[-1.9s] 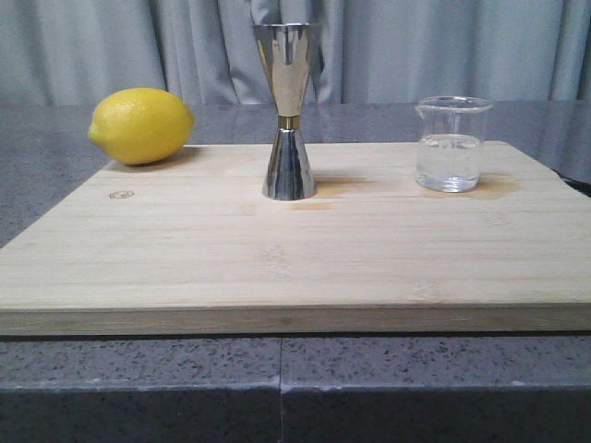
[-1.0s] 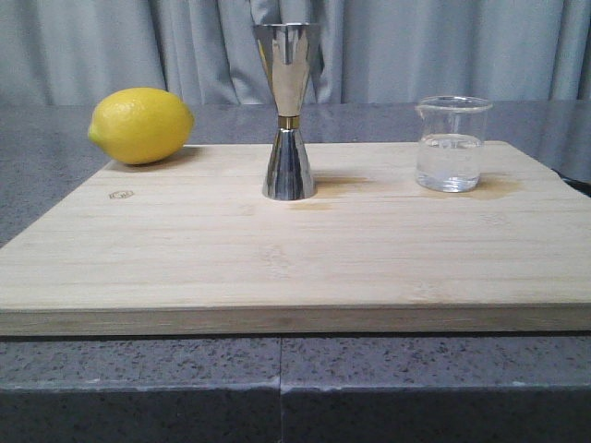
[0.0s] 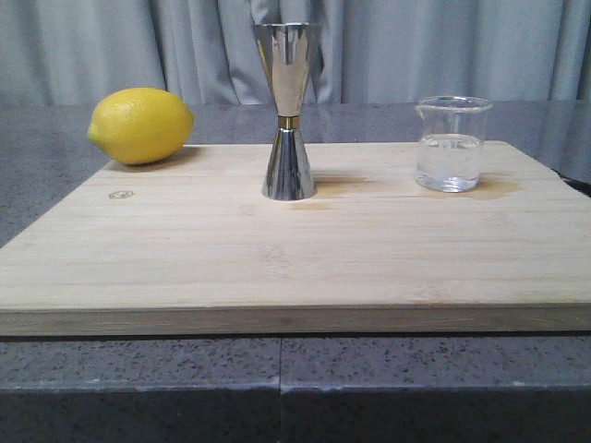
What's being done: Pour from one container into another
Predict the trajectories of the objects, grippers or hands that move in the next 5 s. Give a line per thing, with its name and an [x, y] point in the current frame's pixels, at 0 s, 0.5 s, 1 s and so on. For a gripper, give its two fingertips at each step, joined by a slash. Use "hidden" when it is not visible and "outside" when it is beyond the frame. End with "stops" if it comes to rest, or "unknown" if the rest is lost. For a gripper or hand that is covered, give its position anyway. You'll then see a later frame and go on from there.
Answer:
robot's left gripper: outside outside outside outside outside outside outside [94, 47]/[102, 38] [188, 91]/[196, 92] [231, 152]/[239, 169] [278, 119]/[289, 139]

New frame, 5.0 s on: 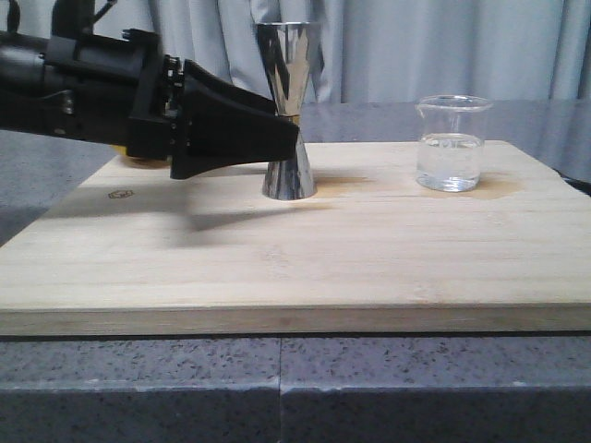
robot's left gripper: [278, 119]/[289, 139] [322, 113]/[335, 133] [324, 119]/[336, 136] [326, 122]/[333, 132] stops
robot's right gripper: outside outside outside outside outside outside outside outside outside [542, 21]/outside [452, 98]/[520, 88]

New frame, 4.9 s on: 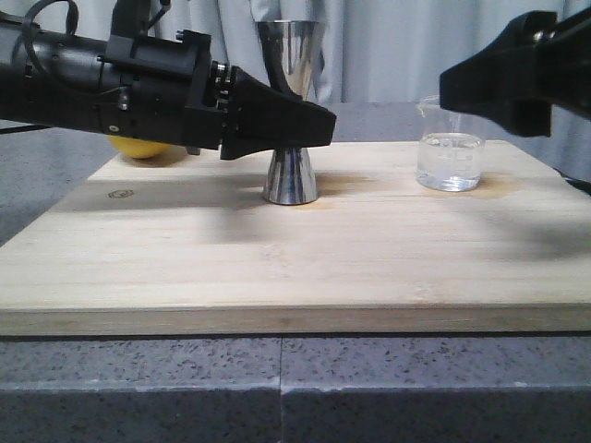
small clear glass beaker: [451, 144] [451, 144] [450, 144] [457, 130] [441, 62] [401, 8] [372, 7] [364, 4] [360, 1] [354, 1] [348, 0]
robot's right gripper: [464, 82]/[534, 72] [423, 138]/[487, 128] [408, 155]/[465, 145] [416, 151]/[457, 144] [419, 78]/[459, 65] [379, 12]/outside [345, 14]/outside [343, 5]/outside [352, 1]/outside outside [349, 20]/outside

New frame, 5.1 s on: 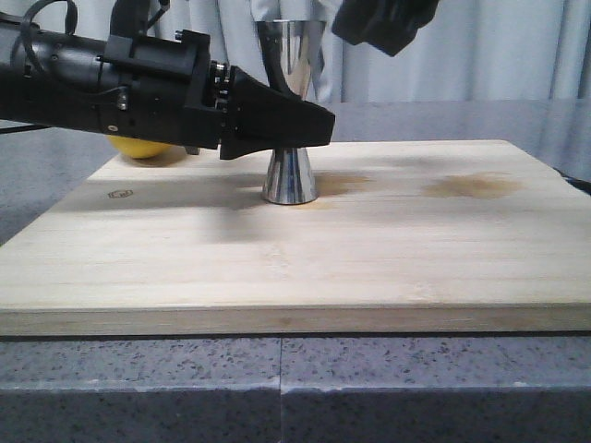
small clear glass beaker: [347, 0] [338, 0] [338, 0] [338, 0] hidden hidden hidden hidden hidden hidden [469, 18]
robot's right gripper: [350, 20]/outside [339, 19]/outside [344, 15]/outside [348, 9]/outside [351, 2]/outside outside outside outside outside outside [451, 32]/[489, 19]

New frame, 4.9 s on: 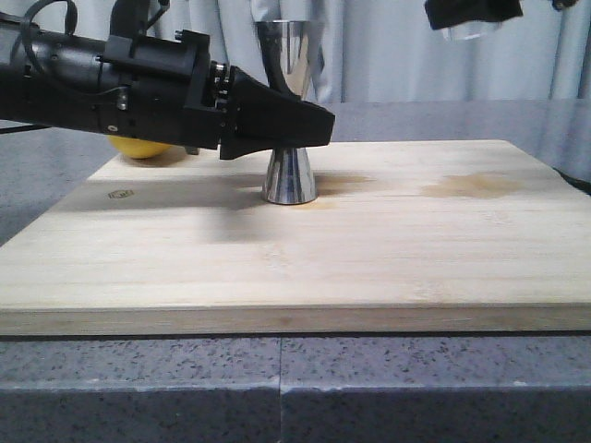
small clear glass beaker: [469, 5] [469, 74] [468, 130] stops
robot's left gripper: [328, 124]/[332, 128] [328, 124]/[332, 128] [328, 124]/[332, 128] [328, 124]/[332, 128] [328, 124]/[332, 128] [328, 124]/[332, 128] [328, 124]/[332, 128] [328, 124]/[332, 128] [328, 124]/[332, 128] [327, 123]/[333, 130] [322, 102]/[333, 111]
robot's right gripper: [442, 11]/outside [469, 98]/[504, 91] [441, 140]/[472, 130] [439, 145]/[471, 136] [438, 134]/[488, 120] [520, 16]/[588, 12] outside outside stops

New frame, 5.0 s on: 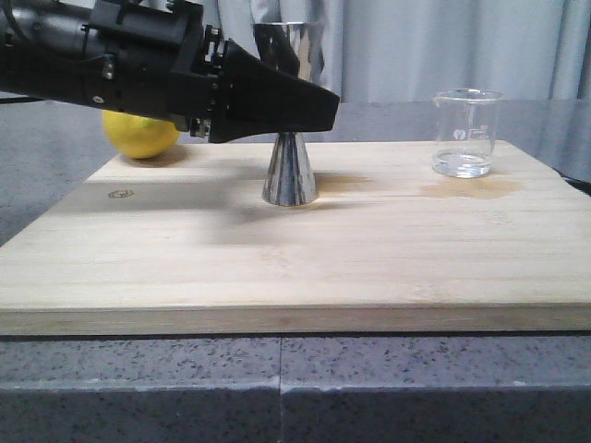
robot's left gripper: [322, 102]/[333, 110] [259, 107]/[270, 119] [81, 61]/[101, 61] outside outside outside outside outside outside outside outside

